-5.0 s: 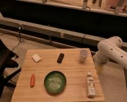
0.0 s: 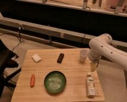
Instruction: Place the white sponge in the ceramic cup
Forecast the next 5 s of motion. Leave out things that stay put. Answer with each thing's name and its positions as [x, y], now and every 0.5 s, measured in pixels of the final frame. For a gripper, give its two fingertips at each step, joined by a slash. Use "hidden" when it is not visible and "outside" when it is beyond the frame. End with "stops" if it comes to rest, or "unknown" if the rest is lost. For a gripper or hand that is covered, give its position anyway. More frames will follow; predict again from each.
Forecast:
robot's right gripper: [92, 71]/[88, 57] [91, 70]/[87, 57] [90, 70]/[86, 56] [89, 69]/[85, 56] [89, 69]/[84, 56] [80, 64]/[71, 52] [73, 61]/[64, 51] [66, 60]/[56, 50] [60, 60]/[50, 51] [55, 58]/[44, 50] [50, 55]/[39, 48]

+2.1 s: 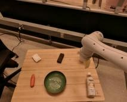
robot's right gripper: [86, 68]/[79, 55] [78, 63]/[69, 52] [72, 61]/[62, 50] [64, 60]/[54, 50] [60, 60]/[49, 52] [53, 57]/[42, 50] [50, 55]/[40, 48] [49, 57]/[39, 50] [49, 58]/[39, 51] [49, 58]/[38, 51] [48, 59]/[38, 52]

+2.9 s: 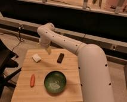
robot's right gripper: [50, 55]/[39, 48] [50, 58]/[39, 50] [50, 57]/[39, 50] [49, 58]/[38, 51] [49, 59]/[38, 52] [48, 59]/[38, 52] [48, 60]/[37, 53] [47, 60]/[37, 53] [47, 60]/[37, 54] [47, 61]/[36, 54] [46, 61]/[36, 55]

